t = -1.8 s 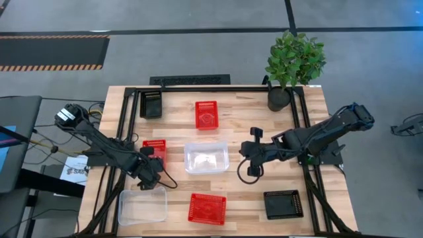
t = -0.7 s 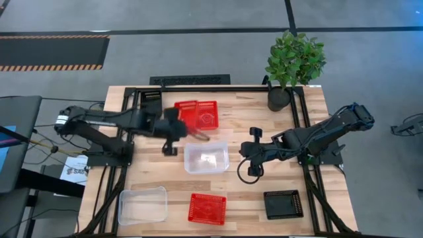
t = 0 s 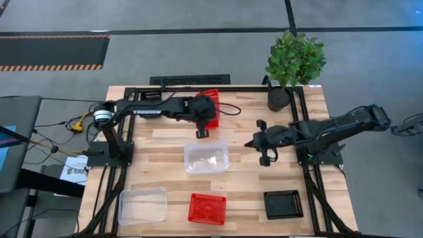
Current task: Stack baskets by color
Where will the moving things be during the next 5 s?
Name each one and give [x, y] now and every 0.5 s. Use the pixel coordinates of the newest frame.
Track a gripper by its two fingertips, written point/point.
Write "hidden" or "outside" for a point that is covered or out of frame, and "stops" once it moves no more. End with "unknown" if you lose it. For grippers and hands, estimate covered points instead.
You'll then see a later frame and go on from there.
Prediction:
robot's left gripper: [209, 119]/[209, 119] [208, 121]/[208, 121] [205, 123]/[205, 123] [205, 120]/[206, 124] [209, 113]/[209, 122] [189, 131]/[189, 141] [159, 164]/[160, 175] [153, 177]/[153, 187] [154, 186]/[153, 196] [152, 185]/[152, 191] [152, 187]/[152, 187]
robot's right gripper: [245, 146]/[245, 146] [245, 140]/[245, 140] [245, 137]/[245, 137] [245, 137]/[245, 137] [246, 138]/[246, 137] [247, 138]/[247, 138] [247, 142]/[247, 142] [245, 143]/[245, 143] [245, 139]/[245, 139] stops

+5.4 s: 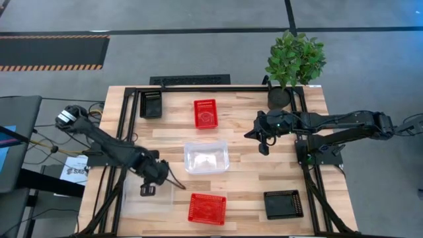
clear plastic container: [148, 196] [171, 174] [196, 155] [204, 145] [204, 148] [204, 150] [204, 152] [206, 154] stops
robot's left gripper: [157, 179]/[157, 179] [182, 152]/[182, 152] [205, 140]/[205, 140] [211, 132]/[211, 132] [212, 139]/[212, 139] [210, 139]/[210, 139] [209, 138]/[209, 139] [209, 135]/[208, 142] [208, 136]/[208, 140] [208, 139]/[208, 139] [204, 134]/[204, 137]

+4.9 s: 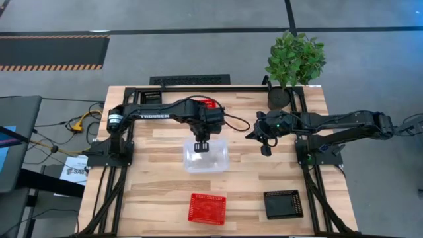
black plastic basket: [283, 204] [283, 204] [283, 204] [283, 204] [283, 204] [283, 204] [283, 205] [277, 195] [250, 163] [221, 124] [208, 102]
robot's left gripper: [207, 136]/[207, 138] [188, 129]/[189, 132] [181, 139]/[181, 142] [181, 144]/[181, 148] [181, 142]/[181, 145] [181, 141]/[181, 145] [181, 138]/[181, 141] [181, 137]/[181, 141] [181, 136]/[181, 139] [181, 127]/[182, 130] [185, 115]/[187, 119]
robot's right gripper: [245, 138]/[245, 138] [246, 139]/[246, 138] [249, 146]/[249, 143] [271, 176]/[271, 173] [277, 189]/[276, 185] [281, 198]/[279, 188] [281, 197]/[280, 192] [275, 185]/[275, 185] [253, 157]/[253, 156] [227, 115]/[228, 115] [214, 95]/[214, 95]

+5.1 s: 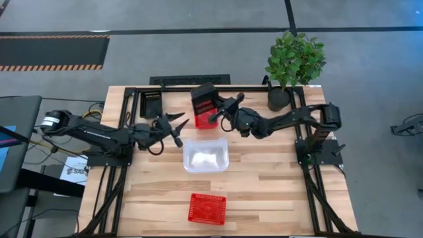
black plastic basket: [206, 99] [200, 93] [199, 95] [195, 98] [191, 97] [181, 92] [165, 87] [154, 93] [152, 98] [151, 101] [151, 104]
robot's left gripper: [186, 114]/[189, 119] [187, 99]/[196, 107] [185, 95]/[195, 102] [178, 89]/[188, 94] [182, 92]/[182, 92] [176, 87]/[176, 87] [155, 73]/[155, 73] [146, 81]/[146, 81] [144, 86]/[144, 86] [142, 90]/[142, 90] [141, 93]/[144, 94]
robot's right gripper: [213, 94]/[213, 94] [208, 90]/[208, 89] [207, 92]/[207, 92] [204, 94]/[205, 94] [201, 96]/[202, 96] [192, 110]/[199, 98] [205, 119]/[211, 106] [213, 132]/[217, 118] [217, 137]/[221, 123] stops

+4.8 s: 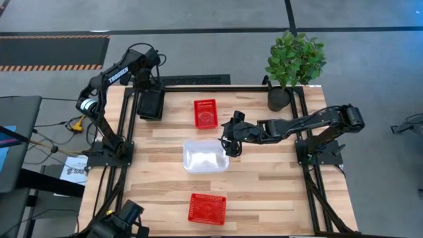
robot's left gripper: [143, 92]/[143, 92] [139, 92]/[146, 94] [137, 91]/[142, 93] [138, 96]/[138, 96] [140, 100]/[140, 100] [139, 92]/[139, 92] [160, 91]/[160, 91] [181, 124]/[181, 124] [182, 182]/[182, 182] [182, 189]/[182, 189] [181, 192]/[181, 192]
robot's right gripper: [218, 139]/[221, 126] [218, 139]/[221, 126] [218, 138]/[221, 125] [217, 139]/[221, 126] [217, 139]/[221, 126] [217, 141]/[221, 127] [218, 144]/[220, 130] [221, 164]/[220, 149] [226, 197]/[225, 181] [216, 205]/[217, 190] [216, 204]/[218, 190]

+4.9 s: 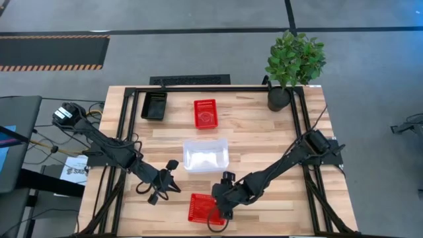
red plastic basket: [207, 209] [210, 208] [213, 208] [218, 188] [215, 146] [201, 110] [192, 96] [199, 93] [205, 96] [206, 101] [205, 106]
robot's left gripper: [181, 192]/[181, 192] [179, 192]/[178, 194] [179, 191]/[178, 194] [182, 188]/[181, 191] [194, 162]/[193, 165] [183, 134]/[183, 137] [179, 127]/[180, 130] stops
robot's right gripper: [215, 205]/[217, 190] [218, 202]/[219, 194] [215, 198]/[215, 197] [218, 181]/[218, 181] [216, 136]/[216, 136] [205, 105]/[205, 105] [196, 95]/[196, 95] [205, 92]/[205, 92] [214, 97]/[214, 97] [215, 105]/[215, 105] [213, 109]/[214, 109]

